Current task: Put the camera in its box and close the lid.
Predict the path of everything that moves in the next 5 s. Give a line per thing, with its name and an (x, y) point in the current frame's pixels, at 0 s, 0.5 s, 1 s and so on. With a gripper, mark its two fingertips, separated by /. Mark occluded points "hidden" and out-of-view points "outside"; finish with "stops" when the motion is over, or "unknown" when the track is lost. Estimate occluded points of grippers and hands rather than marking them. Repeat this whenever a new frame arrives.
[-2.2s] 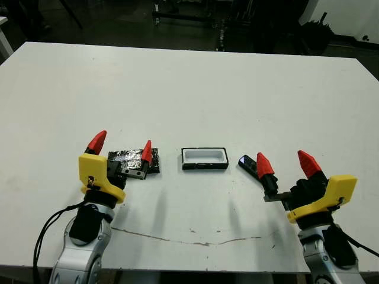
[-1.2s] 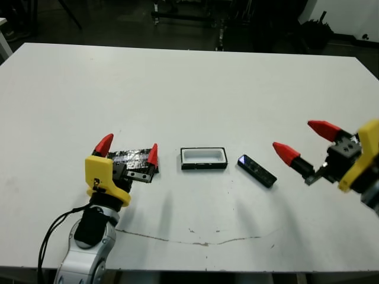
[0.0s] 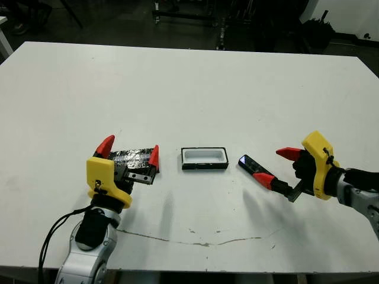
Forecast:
slim black camera: (257, 171) (257, 171) (257, 171) (257, 171) (256, 171) (257, 163) (250, 113) (229, 117) (219, 130) (212, 141) (210, 147)
right gripper: (253, 175)/(276, 152) (251, 185)/(272, 162) (249, 190)/(271, 168) (250, 187)/(268, 171) (253, 183)/(266, 173) (257, 174)/(267, 167) (253, 124)/(262, 111) (234, 125)/(238, 111) (226, 137)/(227, 122) (221, 147)/(219, 133) (220, 153)/(217, 139)

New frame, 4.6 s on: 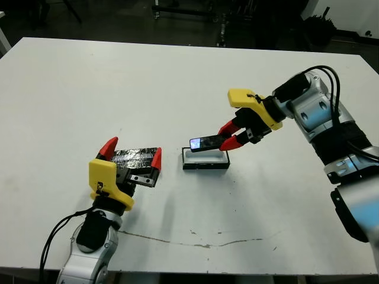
slim black camera: (210, 143) (210, 148) (210, 151) (209, 153) (206, 154) stops
left gripper: (117, 137)/(160, 148) (118, 137)/(161, 148) (118, 138)/(161, 149) (117, 139)/(161, 149) (117, 140)/(161, 150) (118, 141)/(161, 151) (118, 141)/(161, 151) (118, 142)/(161, 151) (117, 136)/(159, 150) (111, 96)/(145, 133) (124, 107)/(141, 145)
right gripper: (220, 149)/(218, 135) (220, 154)/(217, 140) (219, 157)/(217, 143) (218, 159)/(216, 145) (215, 160)/(213, 146) (212, 161)/(210, 146) (213, 163)/(208, 144) (226, 151)/(220, 119) (237, 132)/(248, 104) (260, 140)/(278, 130) (275, 142)/(285, 136)

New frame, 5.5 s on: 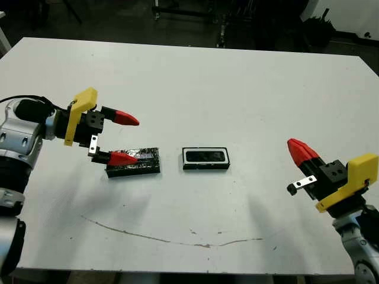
glossy black box lid: (133, 162) (133, 162) (133, 162) (133, 162) (133, 162) (134, 161) (135, 159) (135, 157) (143, 147) (165, 141) (176, 150)
left gripper: (139, 124)/(137, 160) (137, 129)/(133, 166) (134, 135)/(129, 172) (132, 139)/(127, 175) (129, 145)/(124, 179) (125, 150)/(123, 181) (123, 150)/(126, 175) (121, 149)/(127, 170) (128, 141)/(135, 161) (150, 135)/(157, 155) (162, 143)/(168, 164)

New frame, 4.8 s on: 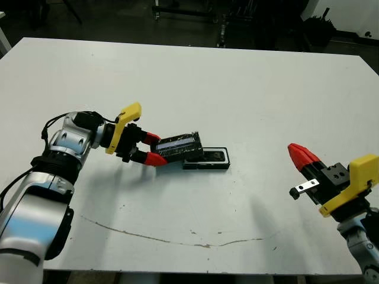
glossy black box lid: (176, 149) (179, 153) (185, 154) (194, 155) (205, 156) (209, 157) (211, 157) (210, 157) (210, 157) (207, 157) (205, 156)
left gripper: (162, 141)/(168, 162) (165, 145)/(169, 167) (172, 146)/(175, 169) (180, 146)/(184, 169) (190, 147)/(194, 170) (195, 146)/(198, 170) (197, 147)/(198, 171) (197, 147)/(199, 172) (201, 146)/(202, 174) (210, 144)/(210, 179) (212, 136)/(214, 173)
right gripper: (288, 146)/(291, 143) (288, 149)/(291, 146) (288, 150)/(291, 147) (289, 151)/(292, 148) (289, 151)/(292, 149) (289, 151)/(292, 149) (289, 151)/(291, 148) (287, 152)/(290, 149) (286, 153)/(289, 151) stops

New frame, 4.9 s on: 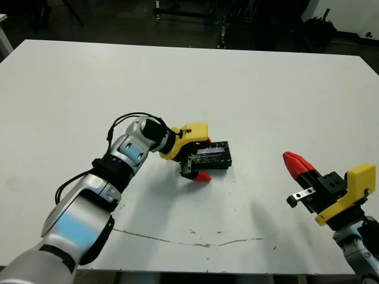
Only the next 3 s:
left gripper: (211, 141)/(211, 179) (216, 115)/(227, 146) (211, 124)/(220, 145) (205, 132)/(214, 144) (201, 140)/(209, 143) (205, 142)/(210, 145) (168, 112)/(172, 113)
right gripper: (283, 154)/(286, 151) (283, 154)/(286, 151) (283, 154)/(286, 151) (282, 154)/(285, 151) (282, 154)/(285, 151) (281, 155)/(284, 152) (293, 148)/(296, 145)

